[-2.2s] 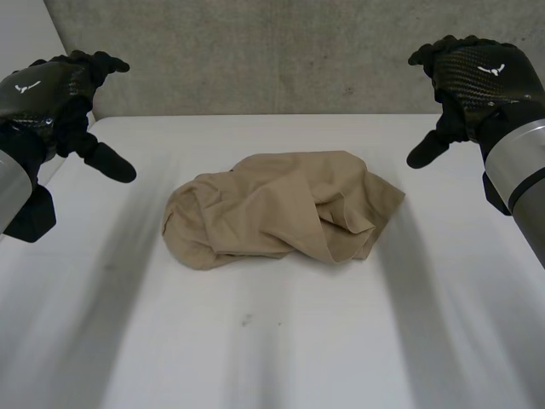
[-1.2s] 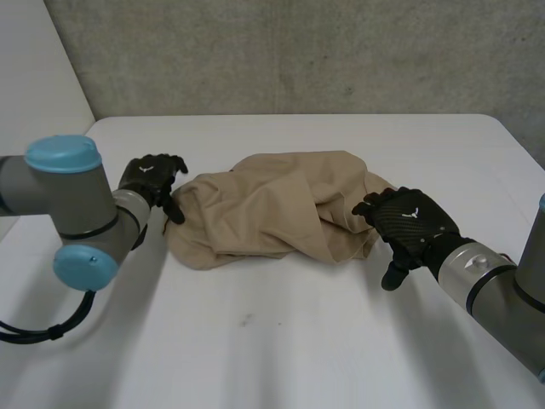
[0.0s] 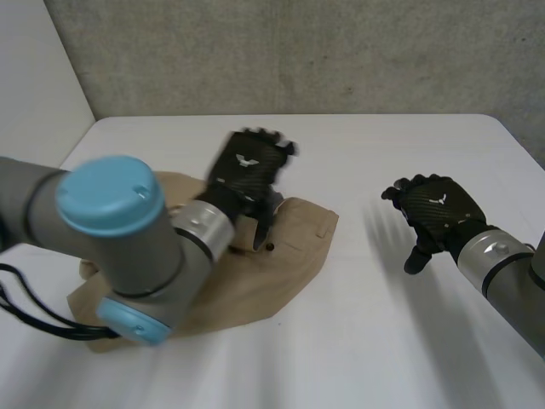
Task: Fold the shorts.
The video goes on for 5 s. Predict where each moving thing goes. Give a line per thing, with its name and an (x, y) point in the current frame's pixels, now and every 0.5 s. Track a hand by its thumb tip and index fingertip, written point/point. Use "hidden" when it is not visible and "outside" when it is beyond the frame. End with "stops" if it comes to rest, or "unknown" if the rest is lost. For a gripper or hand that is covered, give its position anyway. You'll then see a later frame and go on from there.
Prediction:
tan shorts: (200, 256) (200, 256) (199, 253) (206, 248) (229, 252) (251, 255) (258, 246) (266, 239) (272, 239) (258, 236) (249, 233)
left robot hand: (257, 246)/(294, 151) (155, 296)/(165, 234) (137, 290)/(144, 243) (147, 242)/(152, 208) (174, 275)/(184, 241) (202, 308)/(215, 275) (177, 225)/(182, 201) (159, 164)/(155, 121) (193, 254)/(199, 188) (168, 283)/(169, 224) (133, 266)/(132, 213)
right robot hand: (410, 269)/(383, 196) (356, 251)/(318, 203) (319, 220)/(297, 203) (332, 186)/(312, 166) (357, 191)/(336, 167) (381, 197)/(360, 168) (393, 147)/(375, 119) (395, 124)/(380, 78) (381, 239)/(356, 177) (361, 313)/(328, 255) (316, 322)/(288, 265)

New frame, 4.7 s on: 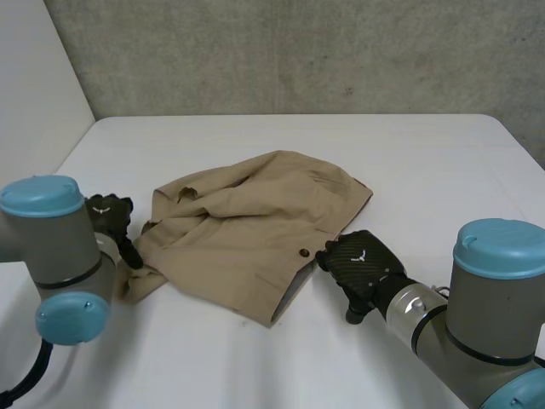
tan shorts: (249, 233) (249, 233) (249, 230) (257, 219) (270, 225) (272, 228) (280, 217) (291, 178) (278, 114) (286, 196) (289, 216)
left robot hand: (138, 265)/(130, 210) (130, 266)/(133, 216) (122, 272)/(129, 222) (135, 291)/(146, 236) (163, 313)/(181, 257) (171, 301)/(183, 266) (153, 220)/(163, 191) (164, 115)/(171, 87) (161, 103)/(169, 73) (185, 256)/(196, 225) (191, 278)/(202, 248)
right robot hand: (352, 319)/(320, 261) (293, 324)/(267, 268) (275, 312)/(255, 270) (313, 259)/(299, 228) (351, 258)/(334, 226) (358, 258)/(339, 227) (394, 188)/(372, 158) (404, 101)/(384, 70) (387, 95)/(364, 63) (386, 242)/(356, 193) (384, 274)/(359, 230)

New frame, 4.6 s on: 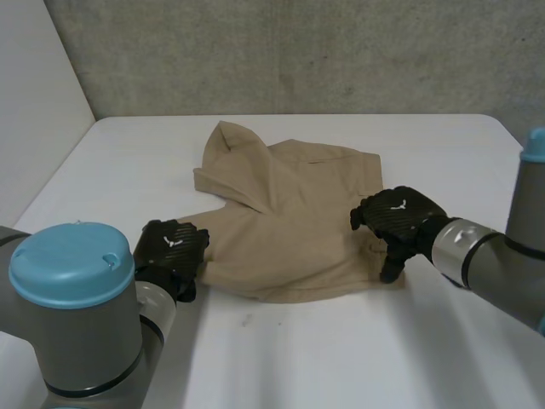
tan shorts: (290, 220) (289, 216) (288, 211) (287, 208) (286, 219) (287, 244) (277, 256) (266, 269) (259, 277) stops
left robot hand: (192, 293)/(204, 262) (191, 275)/(202, 244) (191, 256)/(200, 226) (185, 255)/(195, 224) (176, 270)/(187, 243) (181, 265)/(191, 234) (168, 302)/(186, 254) (156, 339)/(182, 273) (161, 327)/(188, 263) (195, 241)/(210, 208) (193, 211)/(204, 191)
right robot hand: (387, 278)/(354, 225) (383, 273)/(361, 232) (379, 267)/(367, 239) (385, 248)/(376, 226) (409, 213)/(387, 188) (406, 246)/(383, 223) (403, 283)/(377, 259) (399, 319)/(371, 295) (395, 339)/(367, 314) (390, 334)/(364, 309) (388, 333)/(363, 308)

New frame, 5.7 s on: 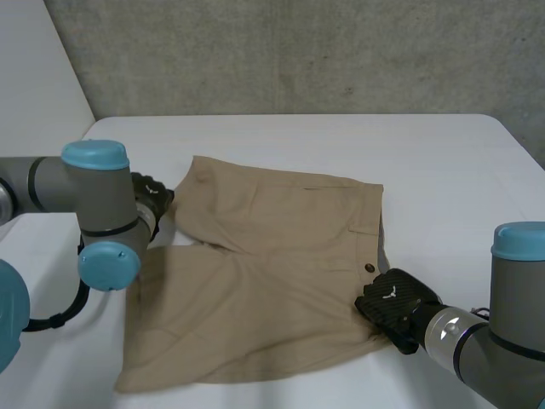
tan shorts: (255, 275) (253, 274) (251, 274) (252, 273) (252, 272) (255, 274) (266, 274) (288, 261) (283, 245) (282, 238) (295, 233)
left robot hand: (160, 221)/(170, 203) (175, 204)/(197, 160) (177, 222)/(189, 199) (167, 284)/(184, 243) (157, 347)/(178, 287) (153, 376)/(174, 321) (157, 354)/(174, 319) (181, 241)/(192, 216) (214, 208)/(220, 187) (212, 195)/(218, 166) (189, 202)/(201, 155)
right robot hand: (387, 334)/(362, 310) (387, 334)/(362, 310) (388, 332)/(364, 308) (388, 317)/(368, 294) (388, 302)/(373, 280) (399, 307)/(381, 282) (417, 311)/(392, 283) (417, 262)/(399, 233) (391, 222)/(379, 175) (373, 211)/(367, 181) (395, 208)/(391, 194)

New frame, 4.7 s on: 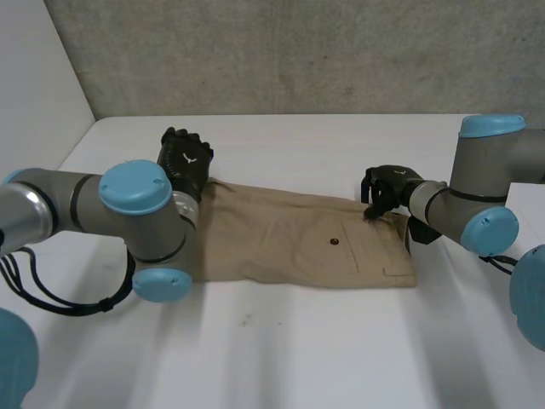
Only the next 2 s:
tan shorts: (283, 237) (304, 230) (298, 233) (305, 234) (330, 238)
left robot hand: (202, 195)/(210, 159) (180, 207)/(195, 153) (175, 230)/(178, 151) (177, 263)/(180, 179) (175, 262)/(177, 178)
right robot hand: (369, 215)/(364, 200) (413, 203)/(408, 190) (422, 233)/(405, 167) (422, 284)/(409, 239) (464, 253)/(449, 222)

